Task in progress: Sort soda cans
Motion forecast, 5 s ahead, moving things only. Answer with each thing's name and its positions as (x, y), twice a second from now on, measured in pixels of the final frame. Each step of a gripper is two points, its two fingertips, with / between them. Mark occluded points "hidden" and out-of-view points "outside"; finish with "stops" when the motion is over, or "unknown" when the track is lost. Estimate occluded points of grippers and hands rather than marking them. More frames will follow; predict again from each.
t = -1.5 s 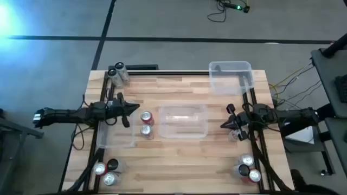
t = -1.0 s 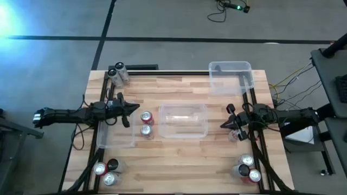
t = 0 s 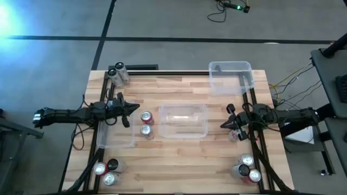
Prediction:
left gripper: (140, 105)/(140, 106) (139, 103)/(139, 104) (138, 101)/(138, 102) (137, 99)/(137, 100) (133, 102)/(133, 105) (132, 122)/(131, 128) (123, 134)/(124, 139) (113, 142)/(112, 155) (113, 143)/(112, 153) (113, 145)/(112, 151) (112, 141)/(112, 143)
right gripper: (220, 126)/(220, 127) (220, 126)/(220, 127) (220, 126)/(220, 127) (220, 126)/(220, 127) (221, 122)/(221, 123) (219, 116)/(219, 117) (200, 124)/(200, 126) (190, 125)/(192, 132) stops

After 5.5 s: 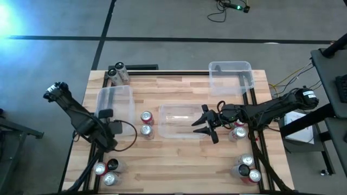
clear plastic bin: (115, 111) (127, 105) (132, 75) (145, 73) (147, 81) (147, 84) (147, 86) stops
left gripper: (111, 132)/(111, 134) (117, 122)/(117, 125) (122, 95)/(123, 97) (140, 86)/(140, 88) (145, 91)/(145, 93) (145, 94)/(145, 97) (145, 96)/(145, 100) (145, 99)/(145, 104) stops
right gripper: (191, 125)/(193, 132) (191, 125)/(193, 132) (191, 122)/(192, 128) (189, 116)/(190, 126) (190, 118)/(192, 128) (193, 119)/(197, 128) (195, 120)/(201, 128) (198, 121)/(205, 127) (202, 122)/(207, 126) (206, 123)/(208, 125) (204, 121)/(206, 123)

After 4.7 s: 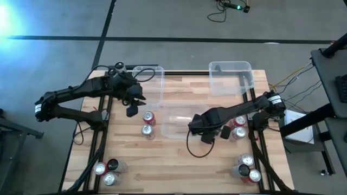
clear plastic bin: (185, 122) (188, 114) (190, 106) (192, 97) (188, 92) (183, 90) stops
left gripper: (146, 99)/(146, 104) (146, 97)/(146, 103) (146, 96)/(146, 102) (146, 95)/(146, 102) (144, 96)/(145, 103) (143, 95)/(143, 102) (143, 95)/(143, 102) (142, 95)/(143, 102) (143, 95)/(143, 102) (146, 92)/(147, 98) (153, 89)/(155, 96)
right gripper: (207, 123)/(209, 125) (202, 120)/(204, 121) (198, 116)/(198, 118) (192, 110)/(192, 112) (186, 105)/(186, 107) (182, 103)/(182, 105) (181, 102)/(181, 107) (185, 97)/(185, 105) (189, 93)/(189, 102) (200, 100)/(197, 107) (208, 92)/(208, 98)

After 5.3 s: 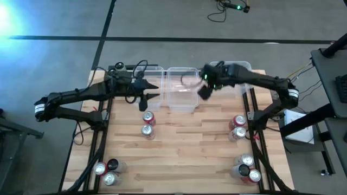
clear plastic bin: (231, 78) (231, 78) (230, 78) (227, 81) (223, 85) (219, 89) (219, 88) (218, 89) stops
left gripper: (159, 88)/(160, 95) (160, 91)/(160, 98) (160, 95)/(161, 102) (159, 96)/(159, 103) (156, 96)/(156, 103) (153, 95)/(152, 103) (151, 92)/(150, 100) (151, 92)/(151, 100) stops
right gripper: (211, 80)/(215, 87) (212, 78)/(215, 82) (212, 75)/(214, 78) (214, 80)/(215, 82) (217, 91)/(218, 93) (220, 101)/(220, 103) stops

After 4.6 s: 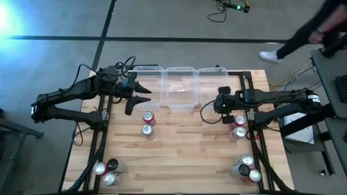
right gripper: (220, 102)/(220, 104) (220, 102)/(220, 104) (220, 102)/(220, 104) (220, 102)/(220, 104) (220, 102)/(220, 104) (220, 101)/(220, 103) (220, 101)/(220, 103) (220, 102)/(220, 103) (220, 101)/(220, 104) (221, 100)/(221, 105) (209, 97)/(209, 105)

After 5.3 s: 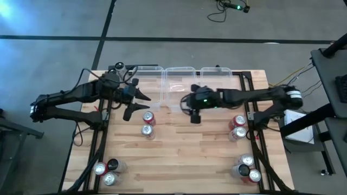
left gripper: (151, 100)/(150, 107) (150, 100)/(150, 107) (148, 99)/(147, 107) (148, 99)/(147, 107) (148, 99)/(147, 107) (148, 99)/(147, 107) (148, 98)/(147, 106) (140, 88)/(137, 96) (126, 72)/(121, 81) (121, 64)/(114, 70) (123, 61)/(113, 63)
right gripper: (195, 100)/(195, 107) (187, 102)/(187, 108) (188, 103)/(188, 105) (188, 103)/(188, 105) (188, 103)/(188, 105) (189, 103)/(189, 105) (189, 102)/(189, 107) (189, 100)/(190, 107) (189, 99)/(191, 107) (189, 101)/(192, 110) (190, 105)/(192, 114)

